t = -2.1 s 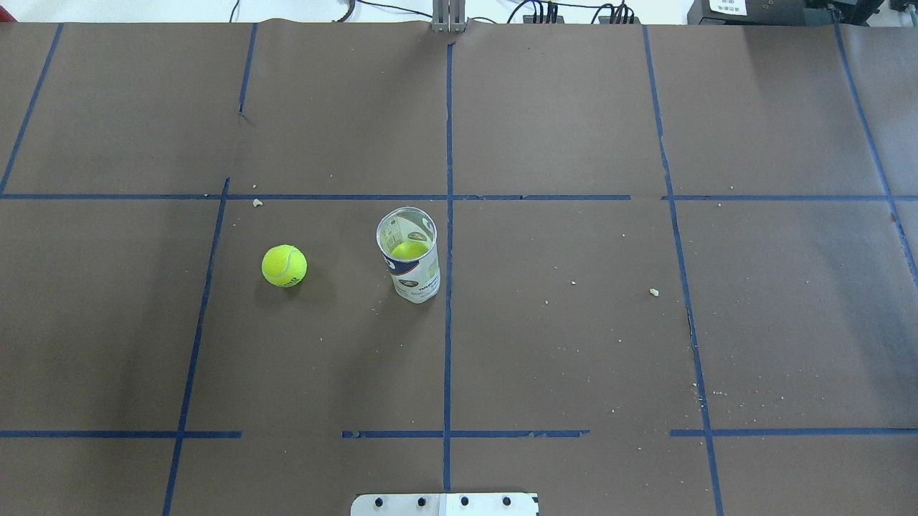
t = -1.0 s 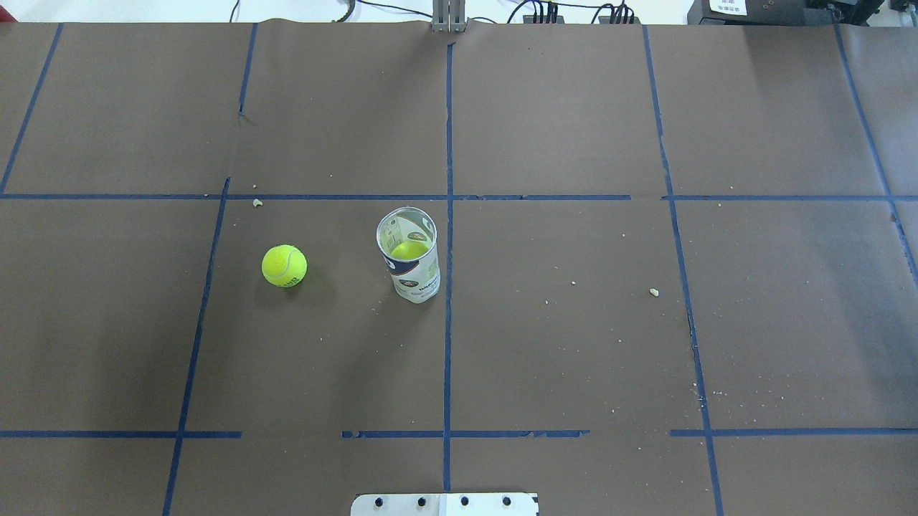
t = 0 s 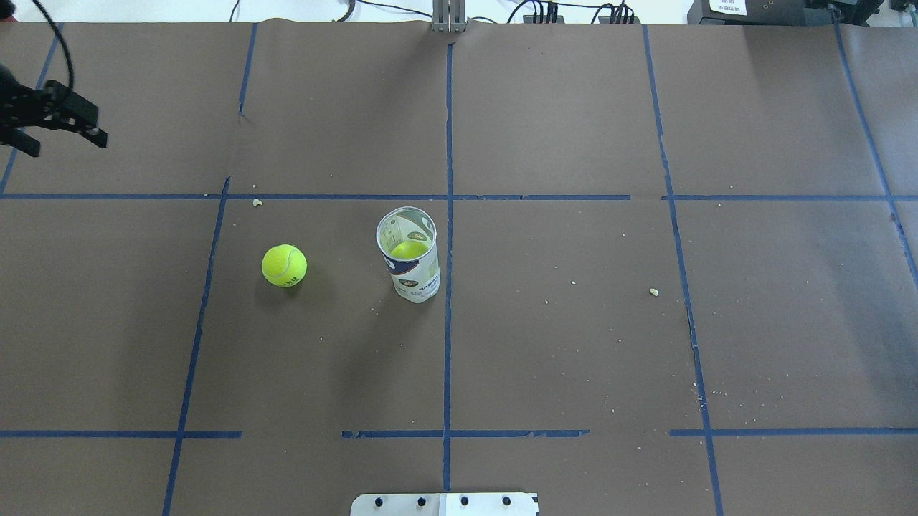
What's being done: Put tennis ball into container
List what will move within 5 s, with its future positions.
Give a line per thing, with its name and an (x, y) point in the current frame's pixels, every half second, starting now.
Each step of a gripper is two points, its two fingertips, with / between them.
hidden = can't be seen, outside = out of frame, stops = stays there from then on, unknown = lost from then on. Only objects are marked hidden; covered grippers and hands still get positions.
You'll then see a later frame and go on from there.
yellow tennis ball: (284, 265) (284, 265) (284, 265) (284, 265) (284, 265) (284, 265) (281, 261) (273, 252) (248, 197) (289, 179) (361, 201)
robot's left gripper: (104, 161)/(166, 153) (212, 209)/(271, 205) (253, 240)/(307, 238) (250, 245)/(303, 243) (247, 247)/(301, 246) (255, 258)/(307, 257) (261, 263)/(310, 263) (261, 252)/(297, 252) (222, 195)/(267, 191) (263, 173)/(312, 165) (344, 207)/(389, 198)

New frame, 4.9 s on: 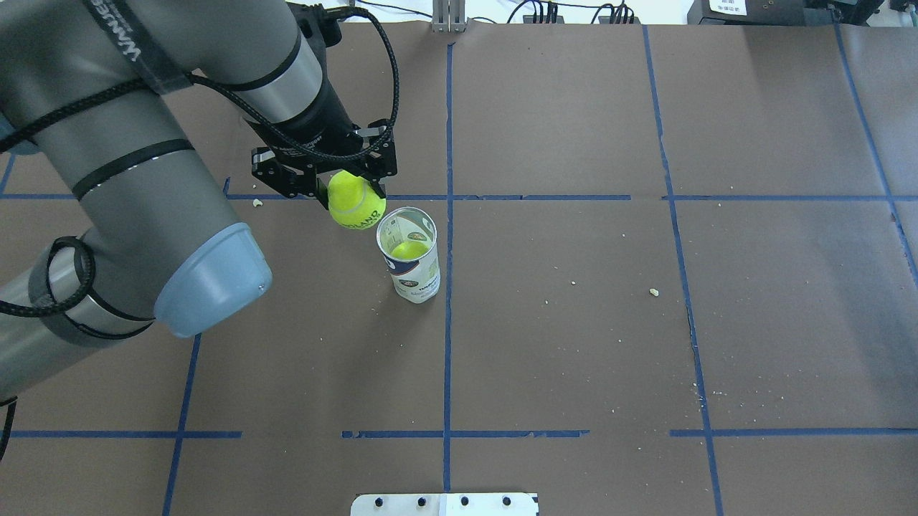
yellow tennis ball: (356, 199) (380, 205) (396, 210) (399, 219) (406, 237) stops
robot's left gripper: (332, 203)/(378, 193) (367, 212)/(411, 202) (373, 216)/(418, 206) (360, 217)/(427, 201) (331, 212)/(398, 197) (206, 143)/(271, 136) outside/(60, 112) outside outside outside outside

